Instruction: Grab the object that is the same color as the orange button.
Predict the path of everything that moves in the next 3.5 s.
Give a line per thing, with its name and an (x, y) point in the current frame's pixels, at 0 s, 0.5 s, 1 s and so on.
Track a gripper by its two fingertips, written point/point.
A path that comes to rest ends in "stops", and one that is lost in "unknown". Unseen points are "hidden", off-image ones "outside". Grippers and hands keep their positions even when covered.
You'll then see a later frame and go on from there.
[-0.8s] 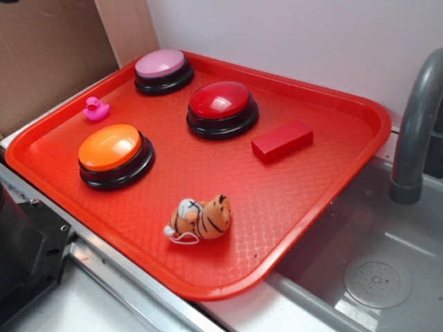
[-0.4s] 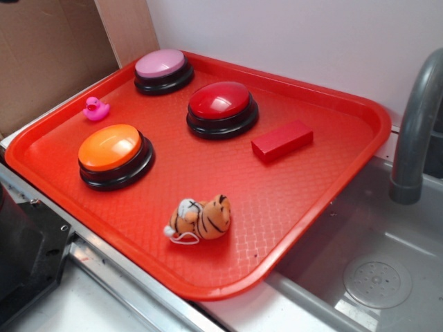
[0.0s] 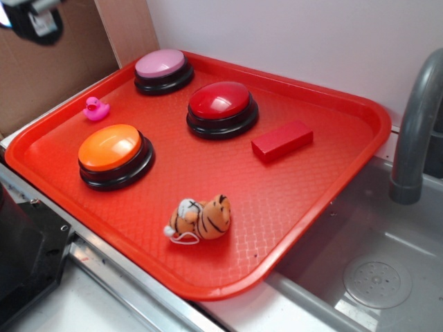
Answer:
orange plush tiger: (199, 219) (199, 219) (199, 219) (199, 219) (198, 221) (155, 203) hidden hidden
robot's right gripper: (22, 34)/(55, 45) (106, 53)/(137, 70) (192, 113)/(218, 155) (192, 191)/(205, 241) (204, 215)/(215, 262) (178, 217)/(186, 247) (33, 107)/(43, 120) outside

